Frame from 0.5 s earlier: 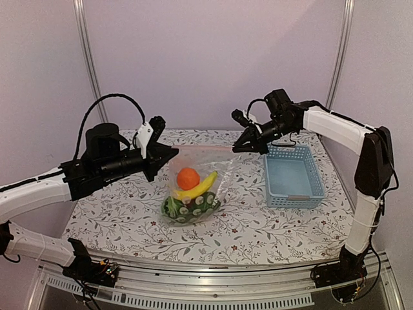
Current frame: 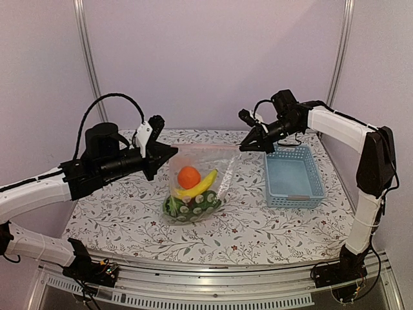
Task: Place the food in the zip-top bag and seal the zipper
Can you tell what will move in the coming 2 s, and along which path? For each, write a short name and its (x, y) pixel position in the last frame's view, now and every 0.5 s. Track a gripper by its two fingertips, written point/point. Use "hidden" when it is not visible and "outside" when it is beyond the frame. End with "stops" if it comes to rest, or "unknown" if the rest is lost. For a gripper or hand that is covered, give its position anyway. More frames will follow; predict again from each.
clear zip-top bag: (199, 181) (194, 162) (194, 134) (203, 177) (202, 185)
orange: (188, 177) (186, 160) (187, 127) (192, 173) (192, 193)
yellow bananas: (199, 187) (194, 167) (196, 135) (202, 176) (198, 184)
green vegetable: (193, 205) (186, 187) (189, 146) (205, 168) (207, 172)
robot's left gripper: (176, 149)/(176, 149) (174, 129)/(174, 129) (187, 123)/(187, 123) (189, 177)/(195, 190) (147, 119)/(170, 135)
robot's right gripper: (242, 149)/(242, 147) (250, 139)/(250, 129) (266, 132)/(267, 122) (266, 140)/(266, 131) (279, 118)/(288, 105)

